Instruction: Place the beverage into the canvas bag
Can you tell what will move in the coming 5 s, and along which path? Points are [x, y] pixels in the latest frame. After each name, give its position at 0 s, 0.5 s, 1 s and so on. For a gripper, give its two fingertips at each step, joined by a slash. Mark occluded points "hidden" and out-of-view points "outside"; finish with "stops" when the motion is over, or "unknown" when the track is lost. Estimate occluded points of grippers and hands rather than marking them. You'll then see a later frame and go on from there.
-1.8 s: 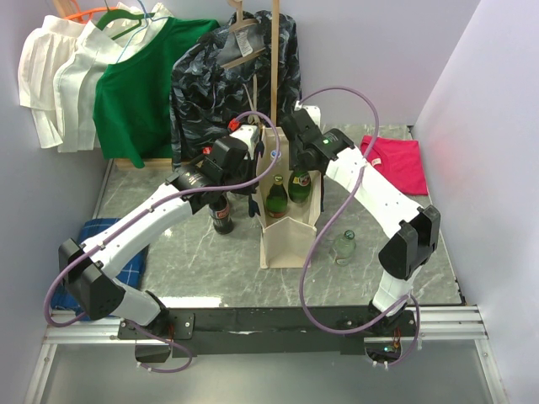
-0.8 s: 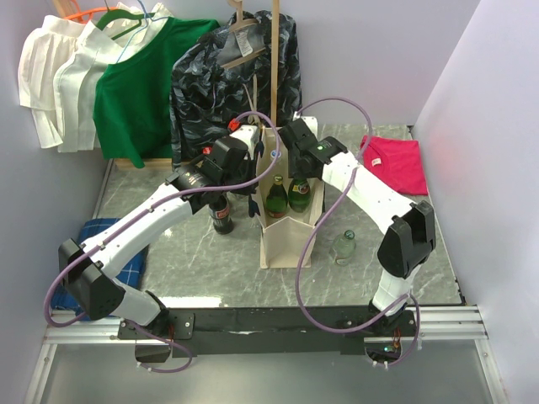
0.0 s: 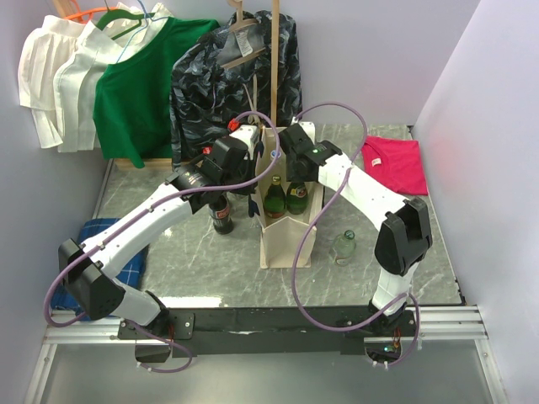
robot's left gripper: [256, 183]/[256, 183] [255, 181]/[258, 181] [255, 180]/[258, 181] [255, 180]/[258, 181] [255, 177]/[259, 178] [251, 173]/[262, 175] [229, 159]/[253, 160] [191, 135]/[216, 131] [190, 145]/[213, 142] [197, 150]/[218, 147] [201, 156]/[218, 154]
robot's right gripper: [295, 177]/[304, 177] [295, 177]/[304, 177] [296, 177]/[310, 177] [297, 176]/[312, 176] [297, 161]/[314, 162] [306, 141]/[327, 144] [314, 160]/[335, 163] [310, 163]/[330, 166] stops

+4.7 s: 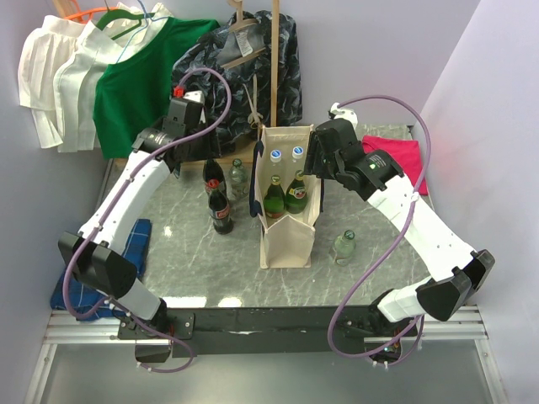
large cola bottle: [214, 176] [213, 177] [211, 178] [211, 178] [211, 178] [214, 175] [215, 174] [215, 171] [215, 168] [217, 166] [218, 163]
robot's left gripper: [199, 154]/[218, 152] [203, 157]/[218, 156] [204, 156]/[213, 156] [204, 156]/[213, 156] [202, 158]/[211, 158] [204, 154]/[213, 153] [205, 147]/[213, 147] [203, 147]/[212, 147] [199, 138]/[208, 138] [195, 129]/[205, 129] [201, 125]/[210, 126]
robot's right gripper: [307, 164]/[327, 167] [307, 164]/[327, 167] [307, 164]/[327, 167] [307, 164]/[327, 167] [307, 168]/[327, 170] [307, 171]/[327, 173] [307, 177]/[326, 179] [307, 179]/[326, 181] [307, 183]/[326, 185] stops

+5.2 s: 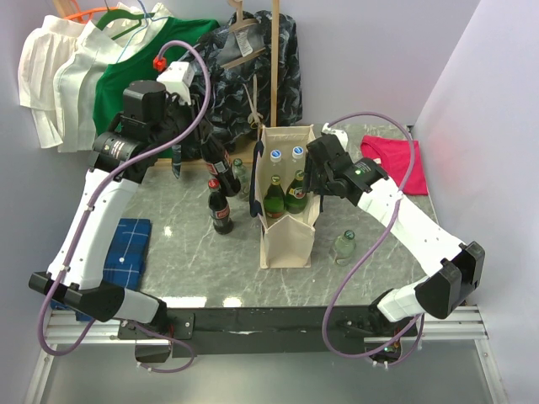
large cola bottle: [218, 162] [226, 159] [226, 157] [223, 154] [233, 151] [242, 149] [254, 150] [268, 152] [275, 161] [279, 174] [275, 181]
robot's left gripper: [203, 125]/[212, 126] [211, 120]/[220, 122] [212, 113]/[221, 116] [211, 104]/[220, 108] [225, 98]/[234, 103] [235, 93]/[242, 98] [253, 94]/[260, 99] [269, 94]/[276, 100] [281, 107]/[288, 113] [286, 122]/[293, 128] [279, 139]/[286, 145]
robot's right gripper: [307, 185]/[325, 187] [307, 187]/[325, 189] [307, 187]/[325, 189] [307, 187]/[325, 189] [306, 187]/[325, 189] [306, 186]/[324, 188] [306, 187]/[324, 189] [306, 187]/[324, 189] [317, 185]/[325, 186] [321, 186]/[321, 186] [322, 186]/[322, 186]

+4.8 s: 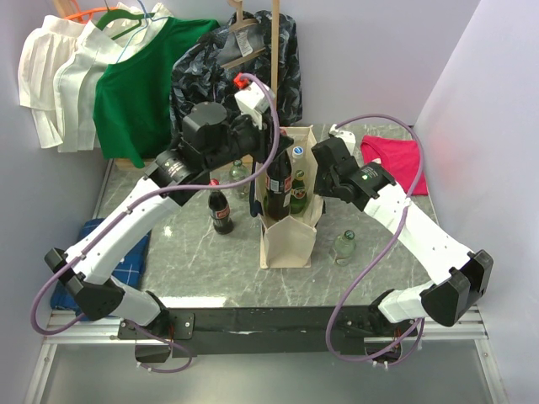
large cola bottle: [279, 179] [268, 184] [264, 185] [269, 191] [273, 197] [274, 201] [275, 203] stops
robot's left gripper: [285, 133]/[293, 139] [270, 140]/[278, 145] [270, 141]/[278, 146] [275, 146]/[283, 151] [278, 156]/[285, 161] [279, 158]/[287, 163] [277, 165]/[284, 170] [276, 170]/[284, 175] [276, 175]/[283, 179] [276, 175]/[283, 179] [274, 165]/[286, 171]

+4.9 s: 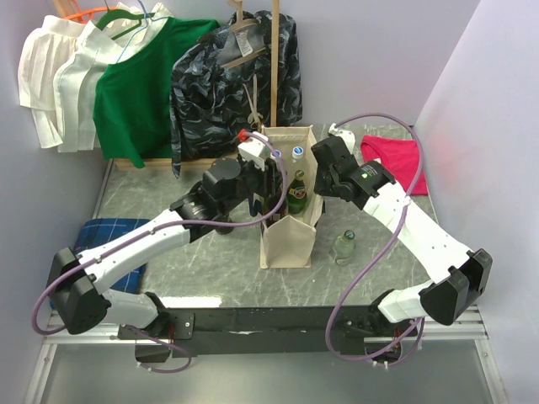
robot's left gripper: [274, 166]/[286, 172] [272, 160]/[287, 168] [264, 158]/[283, 168] [252, 158]/[277, 168] [241, 161]/[270, 170] [237, 169]/[265, 176] [237, 176]/[266, 181] stops
robot's right gripper: [321, 186]/[323, 186] [321, 186]/[323, 186] [318, 185]/[325, 186] [316, 181]/[328, 182] [321, 176]/[334, 178] [336, 182]/[351, 185] [348, 206]/[364, 210] [347, 225]/[363, 230] [344, 231]/[360, 235] [341, 234]/[357, 238] [342, 236]/[355, 239]

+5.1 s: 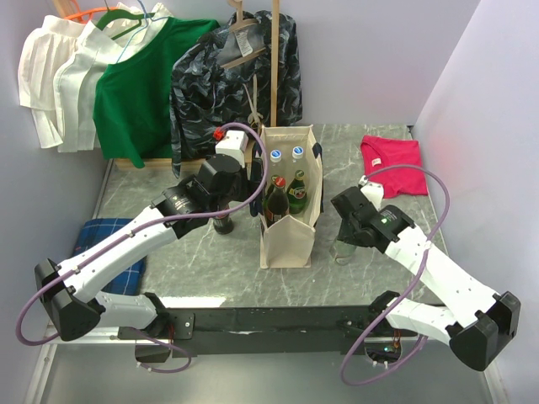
clear glass bottle: [344, 248] [344, 247] [345, 247] [344, 245] [344, 226] [348, 201] [351, 177] [343, 157] [323, 163] [311, 169] [309, 184]
robot's left gripper: [236, 179]/[265, 182] [237, 179]/[266, 183] [238, 187]/[259, 190] [246, 192]/[249, 192] [250, 192]/[250, 192] [256, 195]/[256, 195] stops
robot's right gripper: [345, 235]/[355, 238] [344, 234]/[355, 237] [345, 233]/[356, 235] [345, 231]/[355, 233] [347, 212]/[357, 215] [355, 185]/[367, 188] [360, 159]/[372, 161] [351, 138]/[363, 140] [330, 140]/[342, 141] [316, 145]/[327, 145] [312, 163]/[323, 163]

